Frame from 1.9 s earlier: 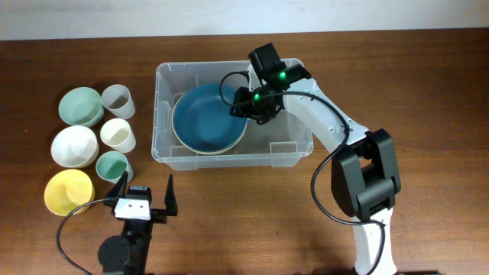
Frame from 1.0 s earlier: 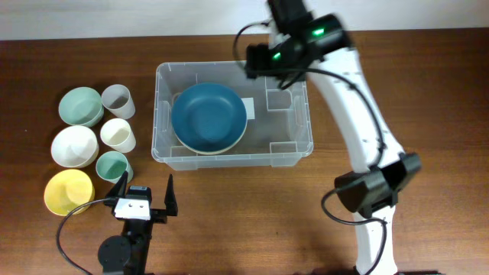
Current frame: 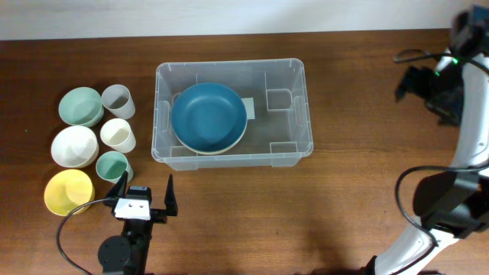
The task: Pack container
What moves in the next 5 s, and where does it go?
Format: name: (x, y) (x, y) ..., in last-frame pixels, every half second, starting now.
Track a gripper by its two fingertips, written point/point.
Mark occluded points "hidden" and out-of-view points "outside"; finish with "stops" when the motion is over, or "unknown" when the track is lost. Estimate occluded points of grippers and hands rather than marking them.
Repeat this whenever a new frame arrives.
robot's left gripper: (126, 173)/(168, 176) (126, 173)/(168, 176) (126, 173)/(168, 176) (126, 173)/(168, 176) (124, 169)/(168, 172) (100, 155)/(150, 158) (92, 123)/(137, 117) (27, 203)/(57, 161) (29, 220)/(40, 175) (60, 223)/(73, 184) (61, 221)/(73, 185)
robot's right gripper: (397, 100)/(435, 121) (416, 111)/(451, 136) (410, 114)/(443, 138) stops

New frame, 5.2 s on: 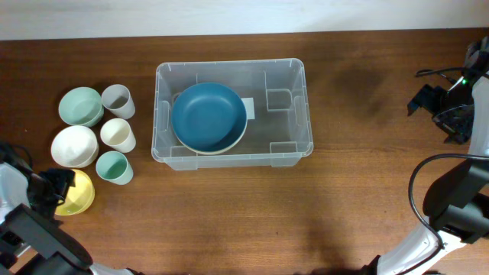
yellow bowl: (71, 192) (72, 192) (73, 191) (80, 189) (71, 184) (77, 125) (177, 86) (283, 76) (278, 87) (276, 94) (274, 99)
robot's left gripper: (62, 223)/(74, 188) (70, 225)/(80, 195) (77, 220)/(81, 209) (79, 212)/(79, 212) (68, 209)/(68, 209) (45, 157)/(46, 157) (192, 82)/(193, 82) (260, 76)/(261, 76) (258, 87)/(258, 87) (256, 94)/(256, 94) (255, 99)/(255, 99)

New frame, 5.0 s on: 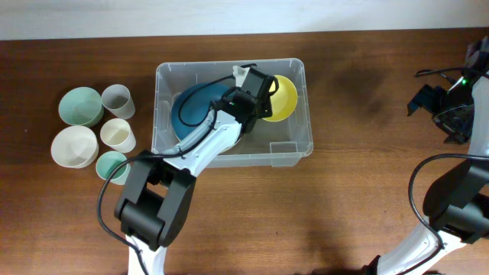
white bowl: (75, 147) (75, 147) (75, 147) (75, 147) (75, 147) (75, 147) (75, 147) (75, 147) (76, 147) (81, 147) (87, 134)
robot's left gripper: (255, 99)/(255, 99) (251, 103)/(253, 103) (250, 99)/(257, 98) (249, 96)/(258, 95) (249, 88)/(263, 87) (228, 68)/(264, 68) (80, 106)/(111, 82) (38, 166)/(56, 131) (68, 180)/(82, 150) (77, 172)/(81, 164) (77, 168)/(77, 168)

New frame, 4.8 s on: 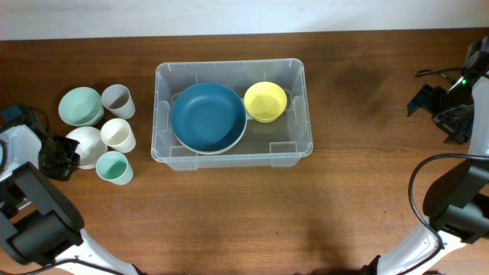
white bowl: (86, 147) (89, 114) (91, 80) (132, 54) (256, 67) (272, 88) (269, 93) (267, 97) stops
robot's left gripper: (78, 167)/(78, 167) (68, 176)/(68, 176) (17, 173)/(17, 173) (134, 63)/(134, 63) (255, 80)/(255, 80) (251, 92)/(251, 92) (248, 95)/(248, 95) (245, 100)/(249, 98) (237, 98)/(260, 92) (131, 56)/(168, 37) (43, 126)/(65, 94)

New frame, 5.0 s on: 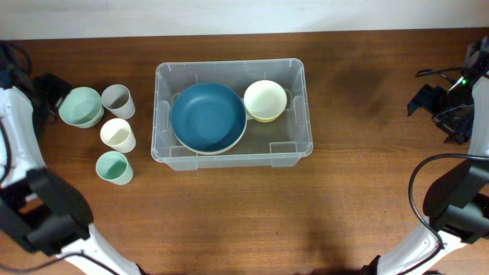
mint green bowl: (81, 107) (82, 107) (88, 111) (78, 109) (41, 94) (112, 37) (256, 59) (261, 74) (266, 89) (265, 99) (265, 99)
gray cup: (118, 102) (118, 102) (125, 101) (134, 100) (138, 100) stops
robot's left gripper: (43, 126)/(65, 94) (69, 140)/(88, 112) (79, 136)/(87, 124) (82, 131)/(82, 131) (33, 125)/(33, 125) (110, 50)/(110, 50) (236, 60)/(236, 60) (246, 75)/(246, 75) (247, 88)/(247, 88) (242, 88)/(258, 89) (222, 61)/(246, 61)

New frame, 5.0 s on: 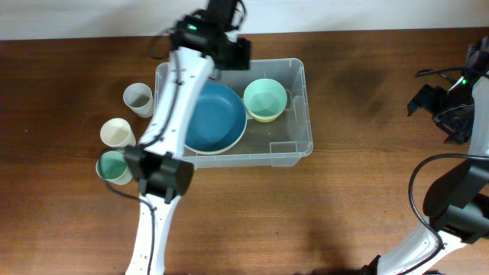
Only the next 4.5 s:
gray cup: (139, 100) (139, 100) (139, 100) (139, 100) (139, 99) (139, 93) (146, 59) (193, 52) (263, 103) (262, 119)
robot's left gripper: (222, 61)/(246, 61) (93, 74)/(126, 62) (97, 82)/(127, 74) (109, 95)/(137, 88) (121, 101)/(135, 98) (128, 96)/(128, 96) (66, 60)/(66, 60) (193, 49)/(193, 49) (250, 101)/(251, 101) (252, 112)/(252, 113)

